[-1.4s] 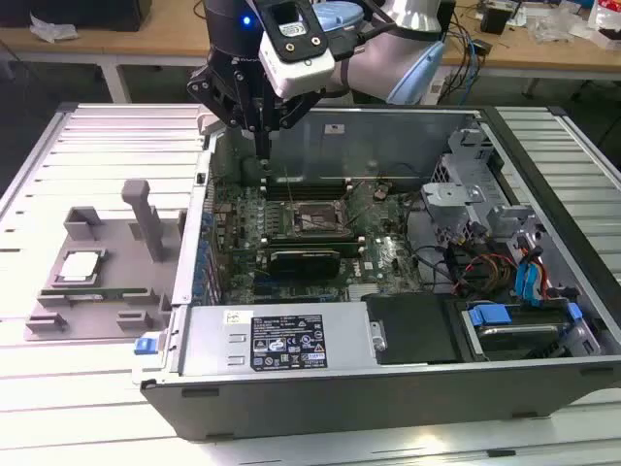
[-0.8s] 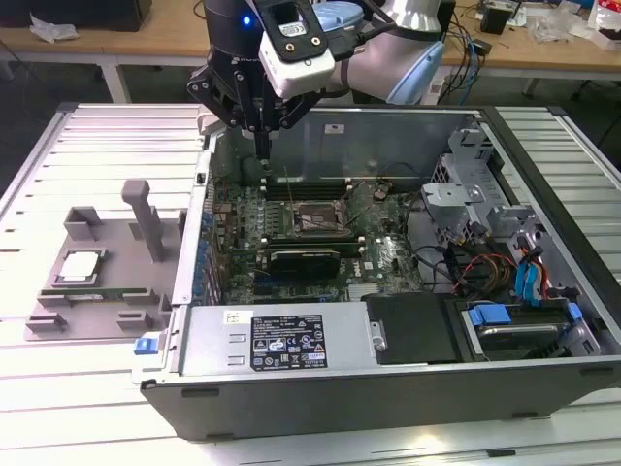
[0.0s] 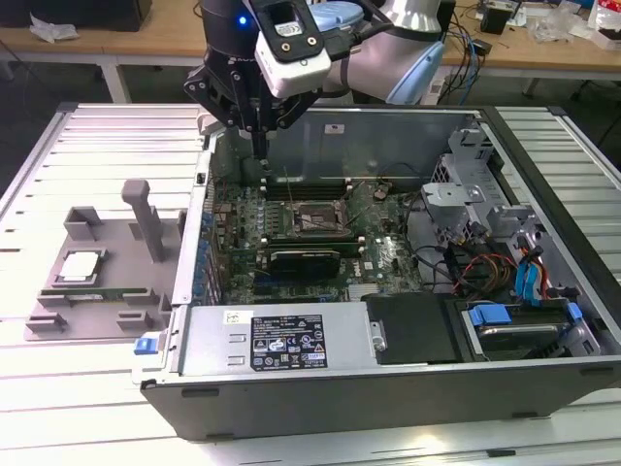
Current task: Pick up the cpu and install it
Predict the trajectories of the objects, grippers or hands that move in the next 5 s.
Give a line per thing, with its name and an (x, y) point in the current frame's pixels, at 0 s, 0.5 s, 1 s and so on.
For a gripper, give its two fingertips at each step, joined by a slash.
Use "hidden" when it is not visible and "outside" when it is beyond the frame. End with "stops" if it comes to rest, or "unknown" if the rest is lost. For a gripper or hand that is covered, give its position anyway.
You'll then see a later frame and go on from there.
gripper: (262, 159)/(262, 159) (260, 159)/(260, 159) (258, 159)/(258, 159) (255, 159)/(255, 159) (253, 159)/(253, 159) (252, 159)/(252, 159) (247, 159)/(247, 159) (241, 159)/(240, 159) (237, 159)/(237, 159) (233, 160)/(233, 160) (228, 160)/(227, 160)

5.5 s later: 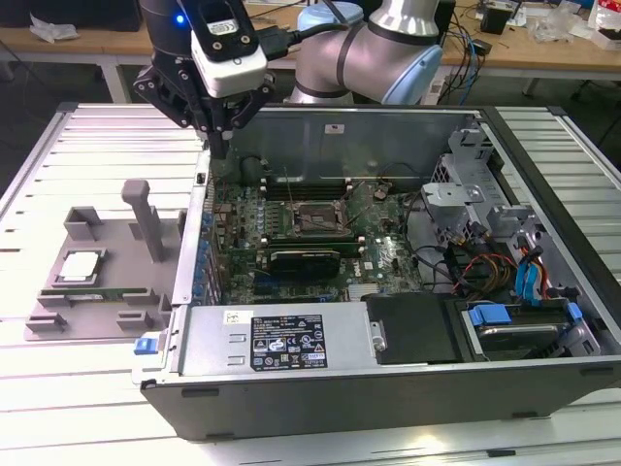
gripper: (222, 160)/(222, 160) (216, 160)/(215, 160) (211, 160)/(211, 160) (205, 160)/(205, 160) (198, 160)/(197, 160) (186, 161)/(186, 161) (172, 161)/(172, 161) (155, 162)/(154, 162) (144, 162)/(144, 162) (129, 166)/(128, 166) (119, 171)/(119, 171)

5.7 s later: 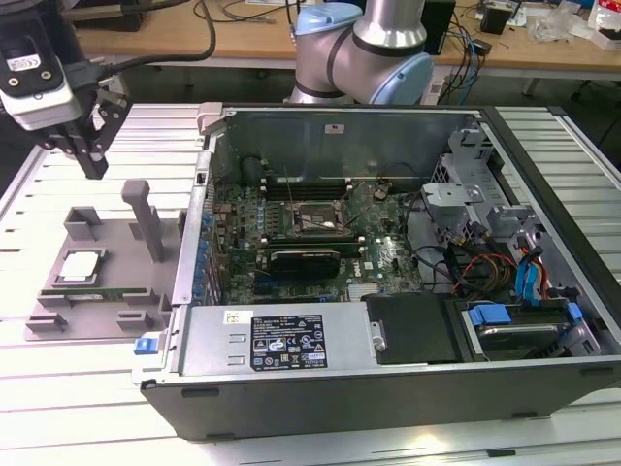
gripper: (104, 180)/(104, 180) (97, 186)/(97, 186) (89, 195)/(89, 195) (84, 202)/(84, 202) (82, 207)/(82, 207) (82, 207)/(82, 207) (82, 207)/(82, 207) (80, 209)/(80, 209) (76, 211)/(76, 211) stops

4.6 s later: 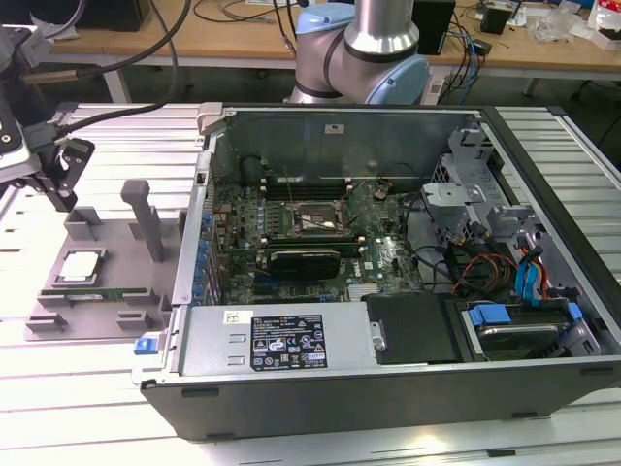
gripper: (74, 212)/(74, 212) (73, 214)/(72, 214) (70, 219)/(70, 219) (69, 226)/(68, 226) (70, 236)/(69, 236) (72, 241)/(72, 241) (73, 245)/(72, 245) (72, 250)/(72, 250) (74, 254)/(73, 254) (75, 259)/(75, 259) (76, 260)/(75, 260)

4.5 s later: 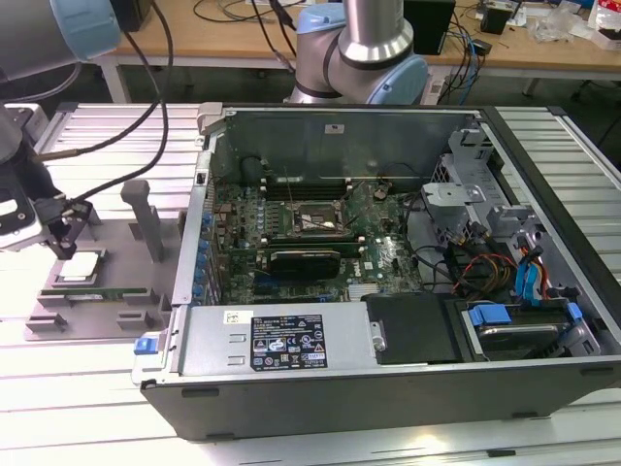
gripper: (75, 259)/(75, 259) (76, 260)/(75, 260) (84, 260)/(67, 261) (92, 259)/(58, 260) (95, 263)/(62, 264) (95, 263)/(62, 264) (101, 263)/(63, 265) (103, 267)/(66, 268) stops

